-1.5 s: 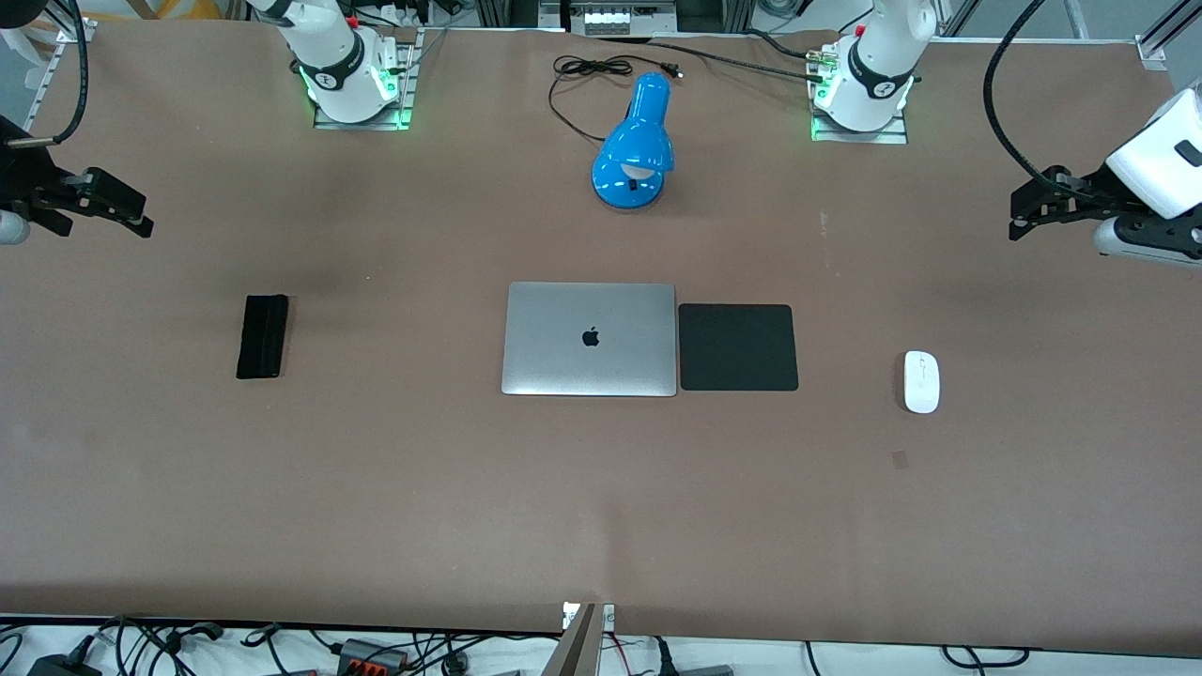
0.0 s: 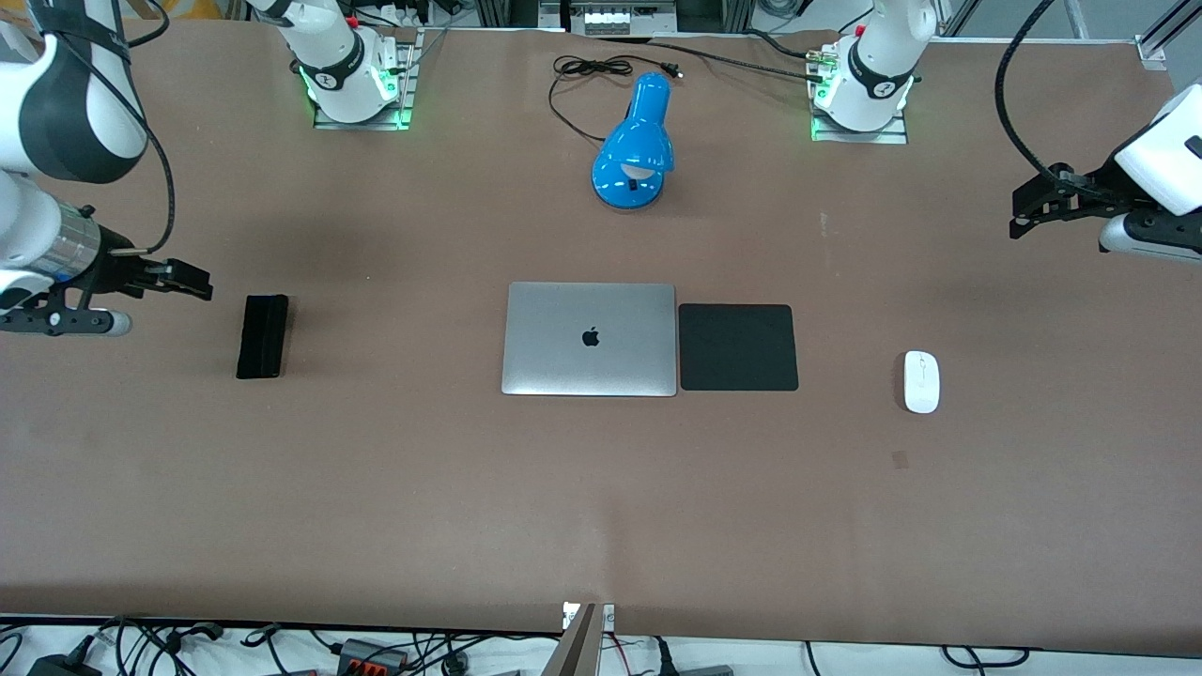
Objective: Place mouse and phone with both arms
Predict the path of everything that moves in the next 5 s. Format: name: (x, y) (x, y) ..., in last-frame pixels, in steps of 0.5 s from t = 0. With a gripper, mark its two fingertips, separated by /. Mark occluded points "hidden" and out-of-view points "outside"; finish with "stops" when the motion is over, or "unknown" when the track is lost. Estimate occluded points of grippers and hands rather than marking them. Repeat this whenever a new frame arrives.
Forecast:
black phone: (263, 336) (263, 336) (263, 336) (263, 336) (263, 336) (264, 336) (265, 336) (268, 335) (276, 332) (357, 338) (441, 334)
white computer mouse: (920, 381) (920, 381) (920, 381) (920, 381) (920, 381) (920, 381) (918, 381) (889, 378) (851, 366) (832, 359) (759, 336)
robot's left gripper: (1015, 232)/(1096, 245) (972, 318)/(1041, 329) (914, 384)/(971, 395) (915, 384)/(967, 393) (907, 383)/(956, 392) (891, 380)/(937, 389) (898, 385)/(929, 392) (859, 382)/(890, 389) (829, 367)/(860, 374) (809, 361)/(840, 368) (740, 339)/(772, 343)
robot's right gripper: (143, 292)/(205, 293) (159, 304)/(218, 306) (189, 334)/(241, 338) (216, 344)/(263, 348) (230, 339)/(276, 343) (242, 339)/(288, 342) (242, 339)/(288, 340) (247, 338)/(288, 338) (256, 335)/(294, 333) (339, 341)/(379, 342) (420, 335)/(458, 338)

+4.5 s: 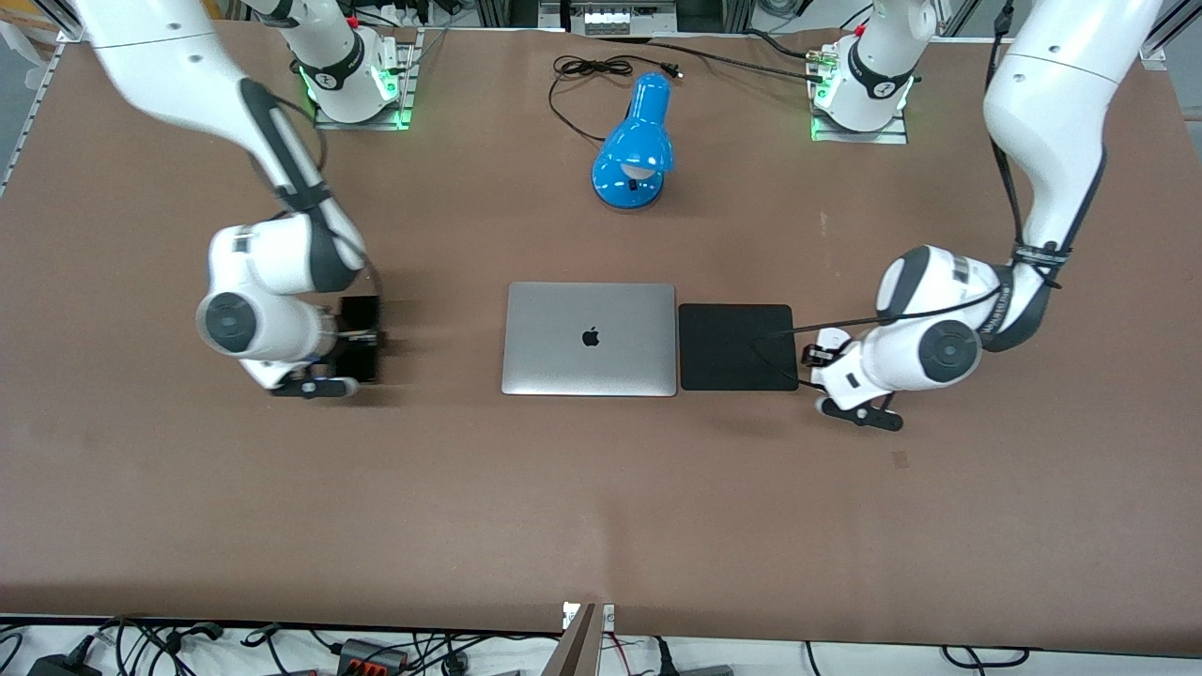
black phone: (357, 338) (441, 334) stops
white computer mouse: (832, 359) (759, 336) (742, 340) (732, 342) stops
robot's left gripper: (809, 361)/(840, 368) (740, 339)/(772, 343) (715, 342)/(746, 346) (712, 344)/(747, 348) (795, 356)/(849, 353) (934, 342)/(998, 328) (993, 251)/(1072, 242) (990, 240)/(1064, 233) (989, 231)/(1065, 227) stops
robot's right gripper: (339, 341)/(379, 342) (420, 335)/(458, 338) (428, 336)/(470, 341) (409, 344)/(459, 349) (298, 317)/(359, 322) (193, 309)/(263, 316) (66, 308)/(142, 308) (66, 299)/(144, 298) (81, 261)/(156, 261) (77, 246)/(152, 245) (73, 243)/(149, 242)

